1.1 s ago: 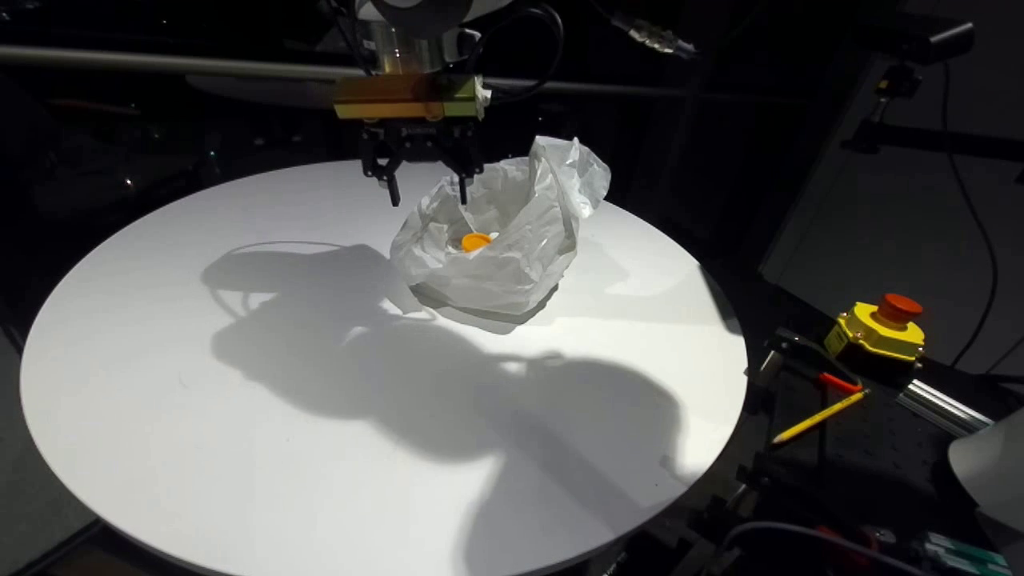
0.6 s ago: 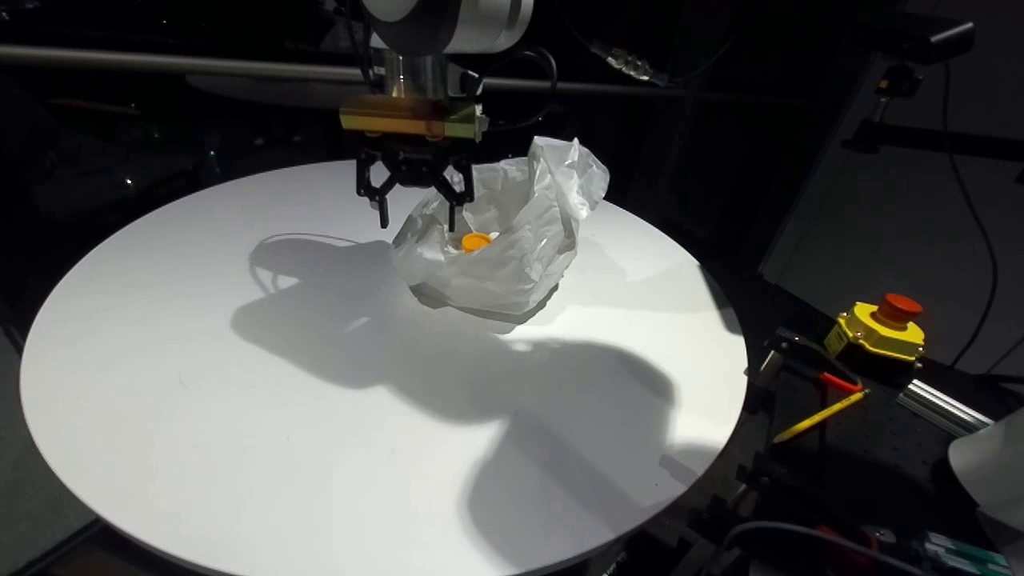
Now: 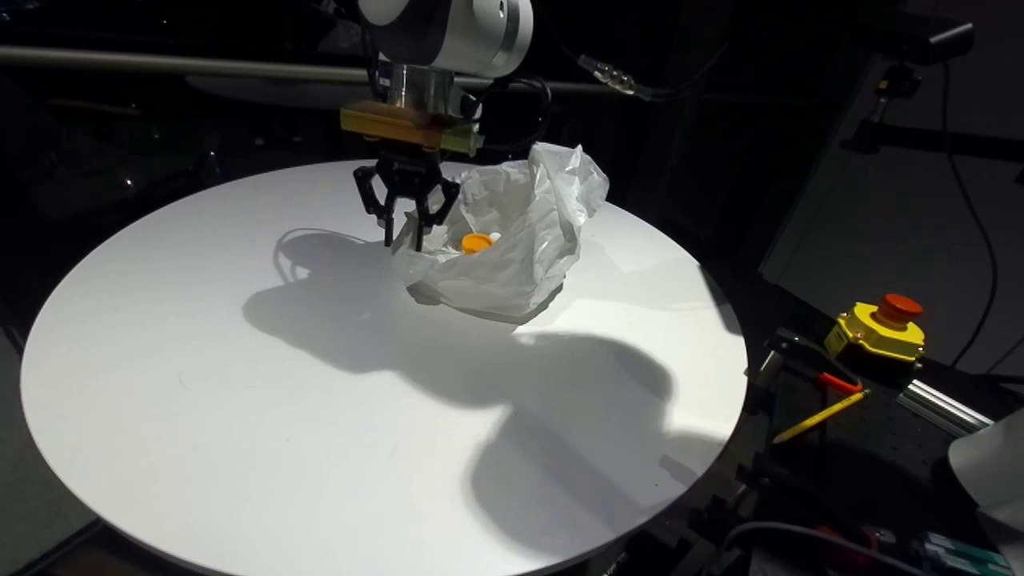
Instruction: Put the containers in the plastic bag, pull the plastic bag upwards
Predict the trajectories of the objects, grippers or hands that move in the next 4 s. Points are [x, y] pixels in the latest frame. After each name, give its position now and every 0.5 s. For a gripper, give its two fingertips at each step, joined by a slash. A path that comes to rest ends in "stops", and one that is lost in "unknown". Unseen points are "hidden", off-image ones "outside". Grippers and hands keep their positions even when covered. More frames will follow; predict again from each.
white plastic bag: [499, 235] [498, 238] [489, 228] [492, 216] [497, 221] [495, 238] stops
gripper: [421, 248]/[391, 244] [396, 240]/[392, 239] [374, 217]/[368, 214] [379, 132]/[374, 126] [431, 94]/[427, 87] [491, 66]/[489, 61] [550, 11]/[543, 5] outside outside

